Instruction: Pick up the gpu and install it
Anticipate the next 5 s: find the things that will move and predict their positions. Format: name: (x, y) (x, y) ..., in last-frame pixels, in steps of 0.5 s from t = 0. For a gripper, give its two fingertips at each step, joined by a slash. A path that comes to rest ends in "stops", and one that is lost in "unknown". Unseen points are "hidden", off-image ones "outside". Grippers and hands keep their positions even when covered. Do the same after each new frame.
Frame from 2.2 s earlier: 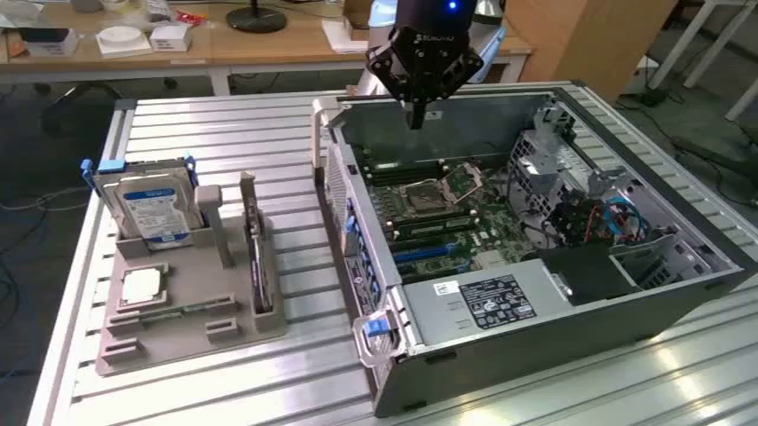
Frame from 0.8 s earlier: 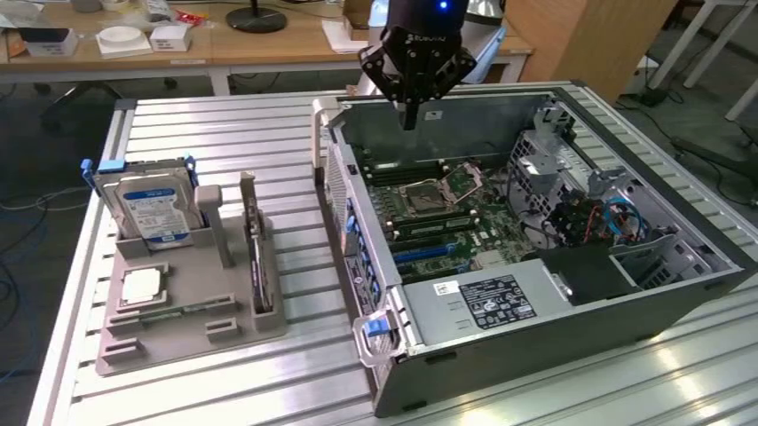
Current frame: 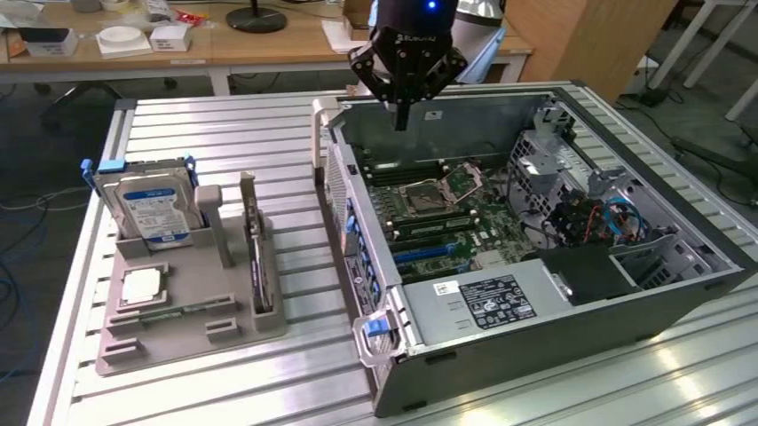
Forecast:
gripper: (397, 129)/(397, 129) (393, 130)/(392, 130) (388, 130)/(388, 130) (383, 131)/(383, 131) (380, 131)/(380, 131) (377, 131)/(377, 131) (373, 132)/(373, 132) (369, 132)/(369, 132) (365, 132)/(365, 132) (360, 133)/(360, 133) (355, 133)/(355, 133)

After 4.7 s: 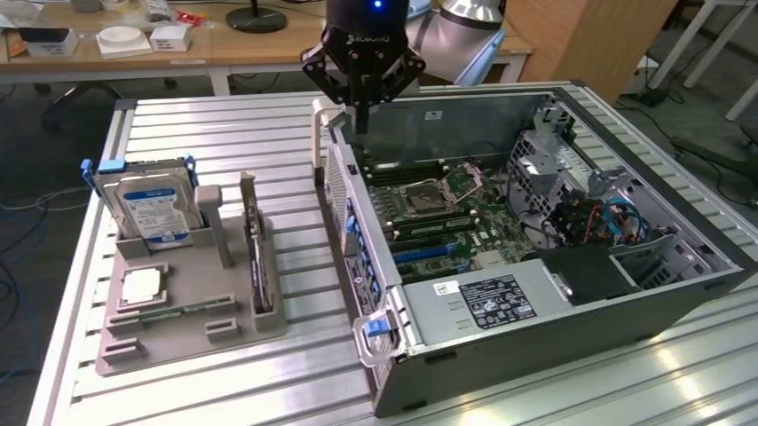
gripper: (358, 133)/(358, 133) (354, 133)/(353, 133) (349, 134)/(349, 134) (345, 134)/(345, 134) (341, 135)/(341, 135) (334, 135)/(334, 135) (328, 136)/(328, 136) (324, 136)/(323, 136) (319, 137)/(319, 137) (314, 137)/(314, 137) (310, 138)/(310, 138)

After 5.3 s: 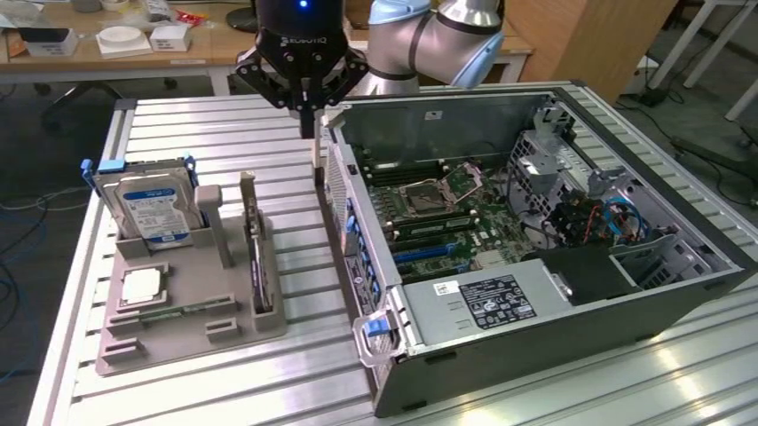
gripper: (307, 138)/(307, 138) (302, 139)/(302, 139) (297, 139)/(297, 139) (292, 140)/(292, 140) (287, 140)/(286, 140) (281, 141)/(281, 141) (276, 141)/(276, 141) (271, 142)/(271, 142) (265, 142)/(265, 142) (260, 143)/(260, 143) (254, 144)/(254, 144)

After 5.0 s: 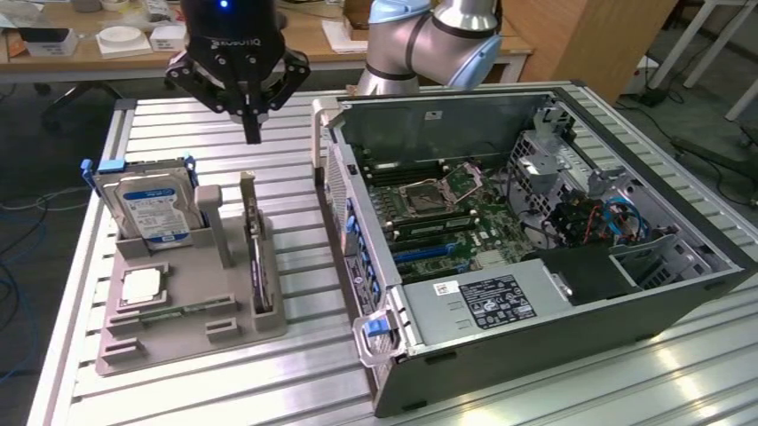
gripper: (254, 144)/(254, 144) (248, 144)/(248, 144) (243, 145)/(243, 145) (237, 145)/(237, 145) (231, 146)/(231, 146) (226, 146)/(226, 146) (221, 147)/(221, 147) (217, 147)/(217, 147) stops

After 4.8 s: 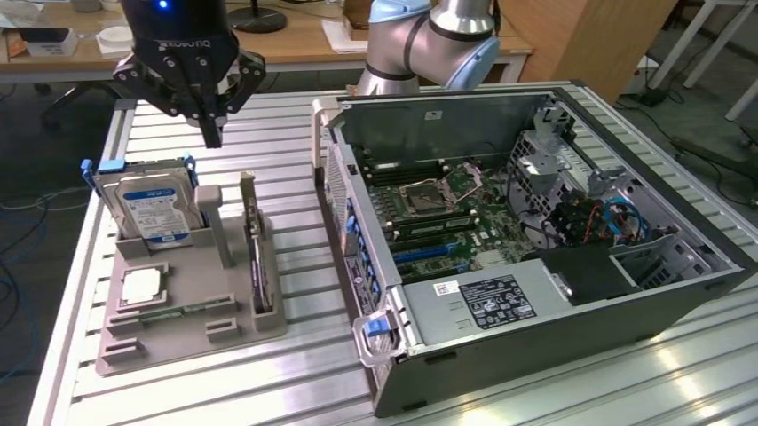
gripper: (215, 148)/(215, 148) (222, 147)/(208, 148) (230, 147)/(198, 149) (232, 147)/(195, 150) (233, 149)/(196, 152) (239, 151)/(202, 155) (241, 157)/(205, 160) (242, 161)/(206, 165) (243, 166)/(206, 170) (244, 173)/(207, 177) (248, 179)/(211, 183)

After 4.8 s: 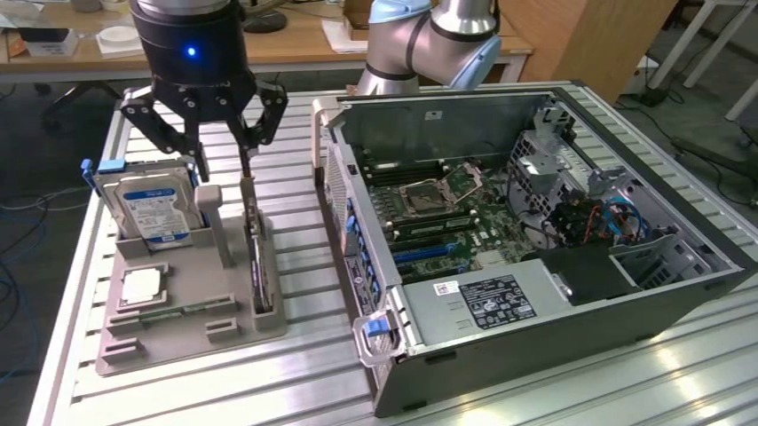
gripper: (245, 177)/(209, 181) (252, 181)/(216, 185) (255, 185)/(219, 189) (257, 190)/(221, 194) (258, 194)/(223, 199) (259, 199)/(224, 204) (259, 204)/(225, 209) (260, 210)/(226, 214) (261, 214)/(227, 219) stops

